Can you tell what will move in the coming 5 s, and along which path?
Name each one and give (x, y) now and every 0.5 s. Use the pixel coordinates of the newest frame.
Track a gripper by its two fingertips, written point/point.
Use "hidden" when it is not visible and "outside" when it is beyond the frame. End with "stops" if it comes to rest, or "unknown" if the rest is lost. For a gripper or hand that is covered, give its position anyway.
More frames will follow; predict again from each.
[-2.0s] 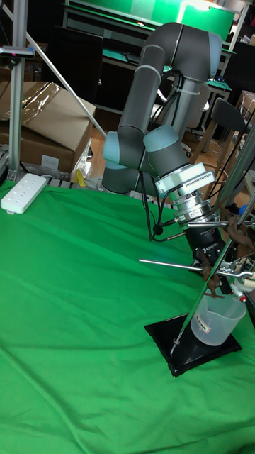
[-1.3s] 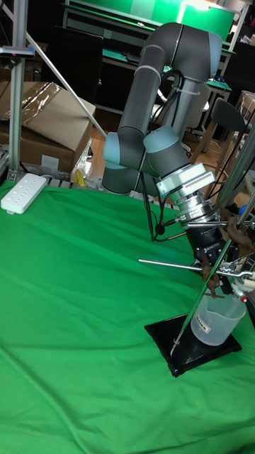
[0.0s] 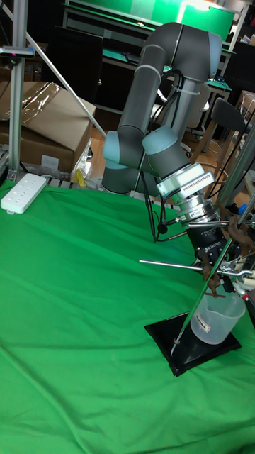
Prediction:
black two-finger gripper: (228, 292)/(232, 290) (228, 292)/(232, 290) (228, 292)/(232, 290) (228, 293)/(232, 291) (228, 293)/(232, 291) (228, 292)/(232, 290) (226, 292)/(230, 289) (225, 291)/(229, 289) (227, 289)/(231, 287) (229, 286)/(233, 284) (227, 289)/(231, 287)

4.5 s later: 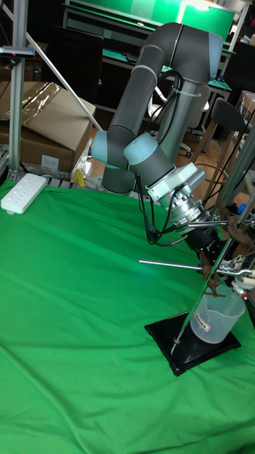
black two-finger gripper: (229, 286)/(233, 284) (227, 289)/(231, 287) (226, 290)/(229, 288) (225, 290)/(228, 288) (225, 290)/(229, 288) (226, 291)/(230, 288) (226, 292)/(230, 289) (226, 293)/(230, 290) (225, 294)/(229, 291) (227, 293)/(231, 291) (229, 293)/(233, 290)

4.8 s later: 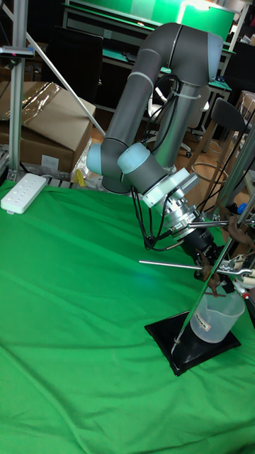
black two-finger gripper: (229, 293)/(233, 290) (229, 293)/(233, 290) (229, 292)/(233, 289) (229, 292)/(233, 289) (222, 295)/(226, 293) (207, 288)/(211, 286) (189, 278)/(193, 277) (172, 268)/(175, 267) (155, 255)/(158, 254) (139, 242)/(141, 242) (133, 239)/(136, 240)

